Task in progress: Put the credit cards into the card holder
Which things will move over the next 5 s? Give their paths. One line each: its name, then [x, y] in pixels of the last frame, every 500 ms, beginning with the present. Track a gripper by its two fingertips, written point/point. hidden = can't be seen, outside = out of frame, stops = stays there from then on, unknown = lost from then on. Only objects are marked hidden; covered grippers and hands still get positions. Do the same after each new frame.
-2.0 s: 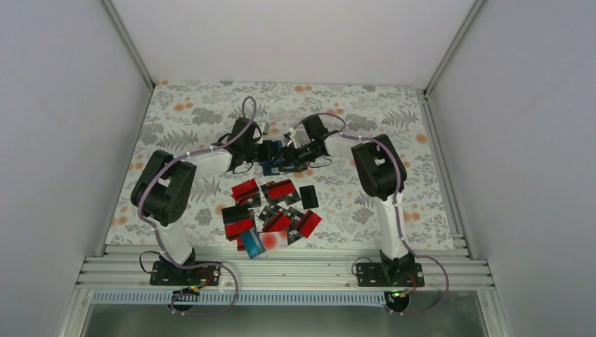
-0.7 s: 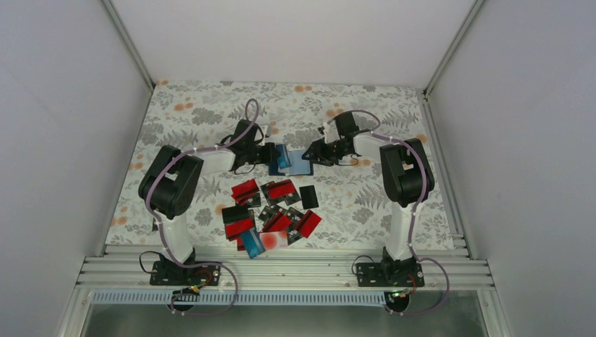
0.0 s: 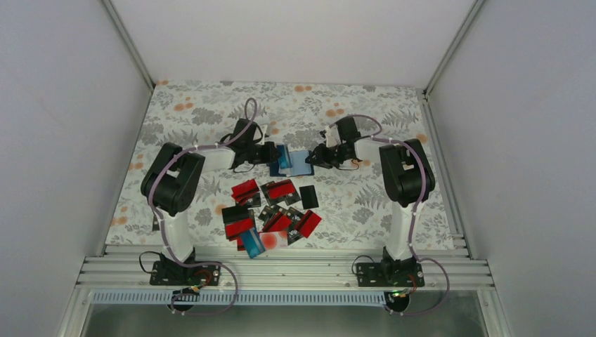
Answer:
blue credit card: [282, 156] [283, 161] [284, 166] [285, 168] [286, 168] [286, 168] [288, 169] [293, 169] [296, 169] stops
robot's left gripper: [281, 155]/[281, 155] [281, 160]/[281, 160] [281, 163]/[281, 163] [282, 166]/[282, 166] [284, 167]/[284, 167] [285, 167]/[285, 166] [286, 166]/[286, 166] [291, 167]/[291, 167] [295, 168]/[295, 168] [297, 168]/[297, 168] [293, 168]/[299, 165]

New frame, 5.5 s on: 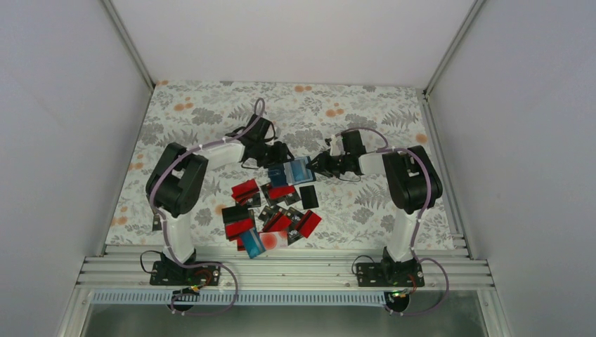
robot's left gripper: [283, 162]/[294, 159] [295, 164]/[300, 164] [302, 168]/[305, 168] [301, 170]/[303, 171] [301, 173]/[301, 173] [301, 172]/[301, 173] [302, 173]/[302, 173] [295, 168]/[295, 168] [267, 164]/[267, 164] [262, 166]/[262, 166] [260, 164]/[260, 164]
robot's right gripper: [307, 167]/[311, 170] [309, 168]/[317, 171] [313, 168]/[323, 171] [308, 174]/[316, 177] [309, 175]/[317, 177] [310, 174]/[319, 176] [307, 174]/[315, 177] [297, 171]/[305, 173] [282, 169]/[290, 170] [271, 167]/[279, 169] [261, 150]/[269, 151]

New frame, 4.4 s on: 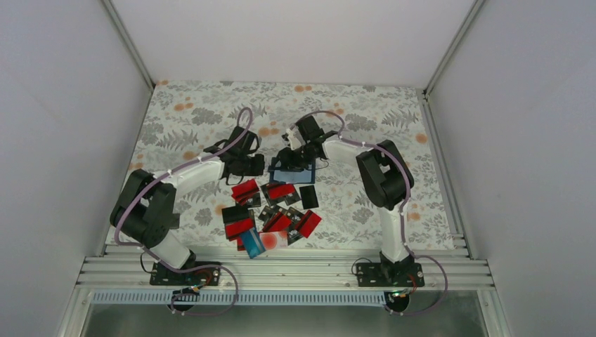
blue credit card: [252, 243] [252, 243] [252, 243] [252, 243] [252, 243] [252, 243] [252, 243] [252, 243] [252, 243] [253, 239] [262, 215]
robot's left gripper: [261, 167]/[261, 167] [260, 165]/[260, 165] [263, 171]/[265, 171] [273, 202]/[278, 204] [245, 223]/[266, 227] [228, 238]/[258, 235] [237, 236]/[264, 231] [239, 241]/[261, 235] [239, 241]/[256, 235] [239, 235]/[255, 230] [244, 214]/[260, 210]
robot's right gripper: [271, 168]/[280, 169] [260, 152]/[267, 153] [288, 163]/[299, 163] [308, 205]/[319, 206] [282, 210]/[292, 209] [282, 208]/[292, 205] [288, 207]/[297, 204] [288, 209]/[297, 207] [288, 211]/[297, 208] [288, 210]/[297, 207] [289, 196]/[298, 194]

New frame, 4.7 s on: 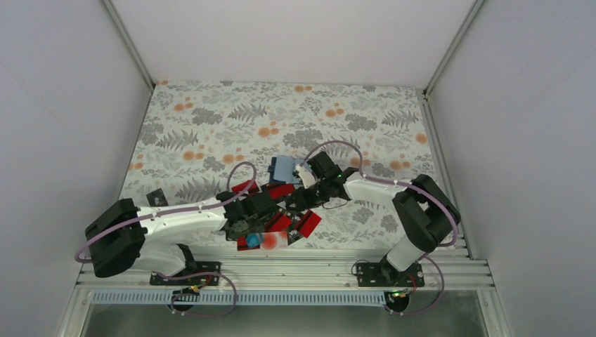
blue credit card: [253, 236] [269, 200] [282, 174] [288, 170] [291, 165] [293, 160] [298, 139] [302, 117] [298, 114] [298, 114] [284, 145]
robot's left gripper: [241, 229]/[257, 224] [251, 196]/[267, 193] [275, 161]/[290, 160] [279, 159]/[294, 159] [280, 158]/[295, 158] [261, 147]/[286, 146] [266, 138]/[279, 134] [280, 120]/[284, 117] [292, 117]/[294, 115] [295, 115]/[295, 115] [280, 144]/[281, 144]
robot's right gripper: [287, 207]/[296, 204] [291, 192]/[299, 191] [289, 180]/[296, 177] [290, 172]/[297, 171] [290, 171]/[291, 170] [295, 165]/[296, 165] [310, 134]/[310, 134] [312, 116]/[312, 117] [309, 116]/[309, 116] [307, 116]/[307, 118] [311, 146]/[317, 150]

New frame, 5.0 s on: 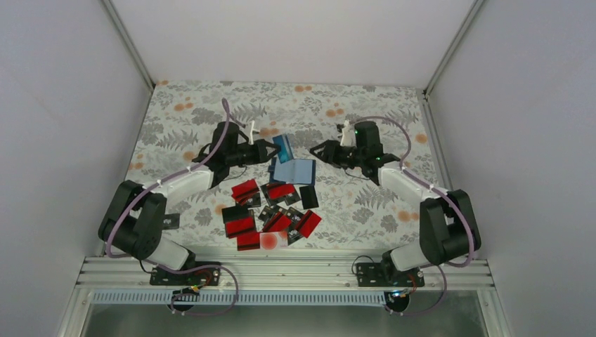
blue credit card: [283, 148] [284, 153] [285, 159] [286, 164] [288, 164] [290, 165] [290, 169] [291, 171] [295, 171] stops
robot's left gripper: [280, 148]/[280, 148] [279, 164]/[279, 164] [282, 164]/[283, 164] [285, 164]/[285, 164] [286, 166]/[286, 166] [288, 165]/[288, 165] [289, 167]/[289, 167] [290, 170]/[291, 170] [296, 171]/[296, 171] stops
robot's right gripper: [311, 150]/[318, 154] [313, 172]/[318, 174] [313, 179]/[317, 181] [312, 178]/[316, 179] [312, 178]/[315, 180] [312, 178]/[315, 179] [312, 177]/[315, 179] [312, 177]/[315, 178] [312, 177]/[315, 178] [314, 177]/[316, 178] [315, 161]/[317, 161]

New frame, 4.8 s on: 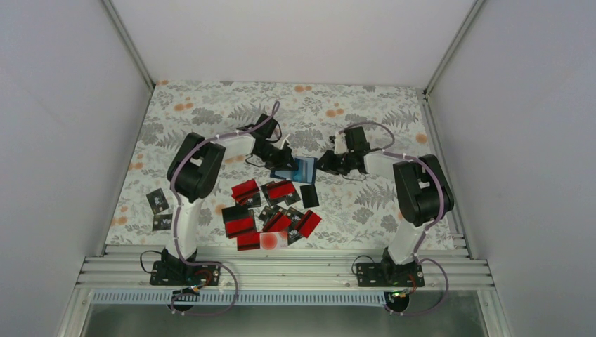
robot's left gripper: [297, 170]/[297, 169] [298, 169]/[298, 168] [299, 166]/[299, 166] [301, 166]/[301, 166] [302, 167]/[302, 167] [303, 167]/[303, 167] [304, 168]/[305, 167] [299, 168]/[306, 167] [289, 166]/[306, 165] [285, 158]/[298, 159] [288, 165]/[290, 165]
robot's right gripper: [315, 165]/[318, 166] [315, 166]/[316, 166] [314, 165]/[316, 165] [315, 164]/[316, 165] [321, 169]/[323, 170] [317, 173]/[318, 173] [317, 173]/[318, 173] [317, 173]/[318, 173] [319, 173]/[320, 173] [312, 167]/[314, 168] [306, 173]/[308, 175]

